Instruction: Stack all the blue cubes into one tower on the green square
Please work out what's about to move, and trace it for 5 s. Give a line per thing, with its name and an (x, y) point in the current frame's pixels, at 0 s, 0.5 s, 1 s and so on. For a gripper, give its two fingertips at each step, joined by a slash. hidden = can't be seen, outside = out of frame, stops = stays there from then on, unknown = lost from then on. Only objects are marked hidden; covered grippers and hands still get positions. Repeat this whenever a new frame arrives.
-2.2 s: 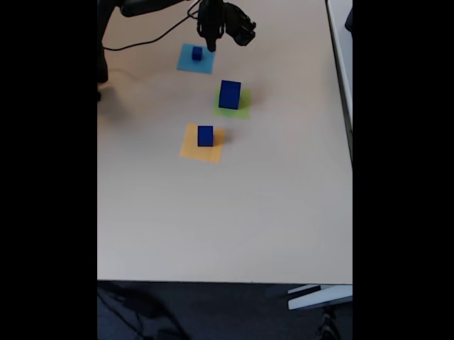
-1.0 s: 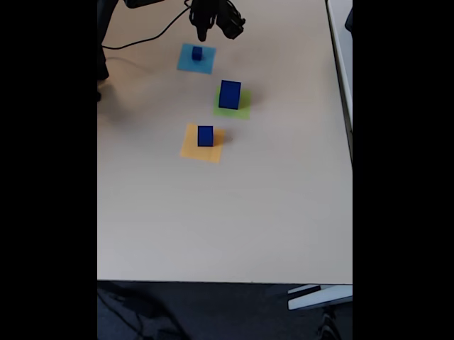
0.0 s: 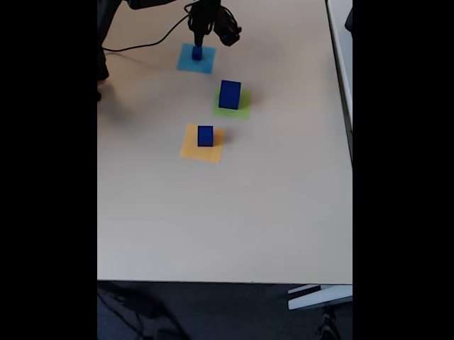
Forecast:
gripper: (201, 45)/(201, 46) (201, 47)/(201, 48) (200, 47)/(199, 48) (200, 47)/(200, 48) (200, 47)/(199, 48) (199, 49)/(199, 50) (200, 50)/(199, 51) (200, 50)/(198, 56) (200, 50)/(197, 59) stops

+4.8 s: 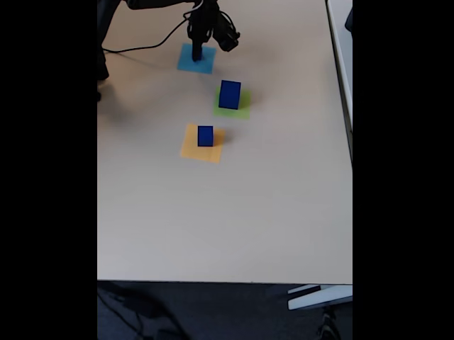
medium blue cube: (205, 136) (205, 136) (205, 136) (205, 136) (205, 136) (205, 136) (205, 136) (205, 130) (206, 124) (212, 104) (222, 81)
gripper: (199, 51)/(196, 62) (197, 43)/(193, 54) (207, 33)/(205, 51) (221, 70)/(224, 95) (217, 107)/(220, 131) (211, 118)/(213, 141) (208, 120)/(210, 143) (206, 124)/(207, 135) (207, 122)/(207, 132) (216, 98)/(215, 108) (226, 78)/(224, 88)

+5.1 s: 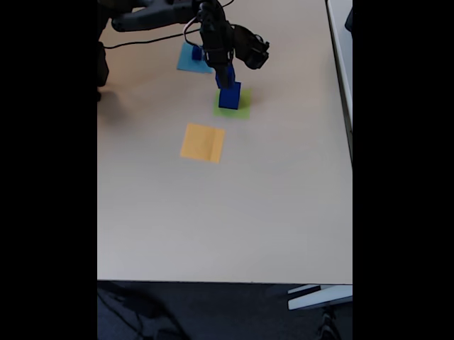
medium blue cube: (225, 76) (228, 80) (230, 83) stops
gripper: (229, 75)/(228, 85) (231, 79)/(230, 88) (233, 79)/(232, 89) (235, 78)/(234, 87) (235, 79)/(233, 88) (235, 79)/(233, 88) (234, 79)/(233, 89) (233, 80)/(232, 89) (232, 81)/(232, 91) (232, 82)/(232, 95) (234, 80)/(234, 101)

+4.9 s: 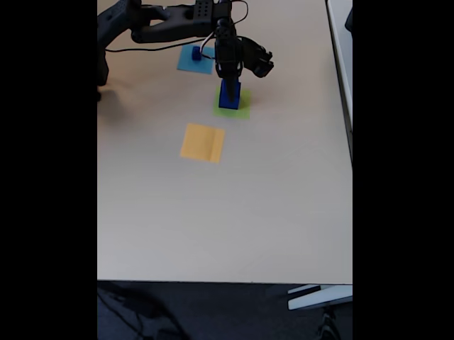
gripper: (233, 82)/(232, 101) (240, 71)/(243, 92) (233, 16)/(239, 40) (207, 6)/(204, 28) (206, 27)/(204, 40) (204, 35)/(202, 46) (202, 40)/(200, 53) (202, 43)/(200, 52) (204, 43)/(203, 54) (198, 49)/(197, 59) (198, 47)/(197, 58)

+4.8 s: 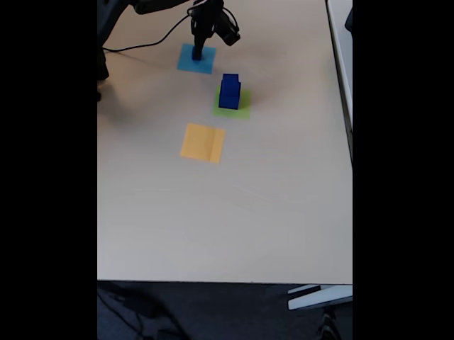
gripper: (198, 47)/(197, 57) (198, 48)/(197, 58) (199, 47)/(198, 57) (200, 47)/(199, 57) (199, 49)/(199, 58) (199, 50)/(198, 58) (199, 50)/(199, 55) (199, 50)/(199, 51) (200, 50)/(200, 51) (199, 47)/(199, 49) (200, 63)/(200, 65)

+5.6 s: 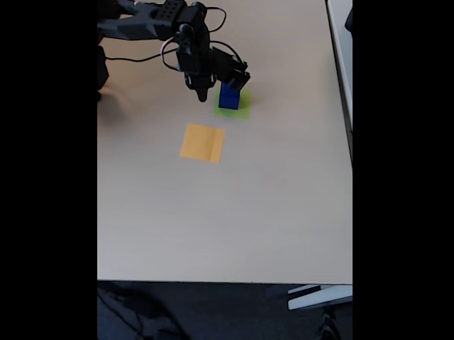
gripper: (204, 95)/(205, 97) (206, 112)/(206, 114) (205, 126)/(205, 127) (205, 134)/(205, 136) (201, 140)/(201, 142) (201, 142)/(201, 149) (205, 138)/(206, 149) (209, 121)/(213, 145) (211, 82)/(216, 107) (206, 14)/(205, 38) (211, 18)/(209, 39)

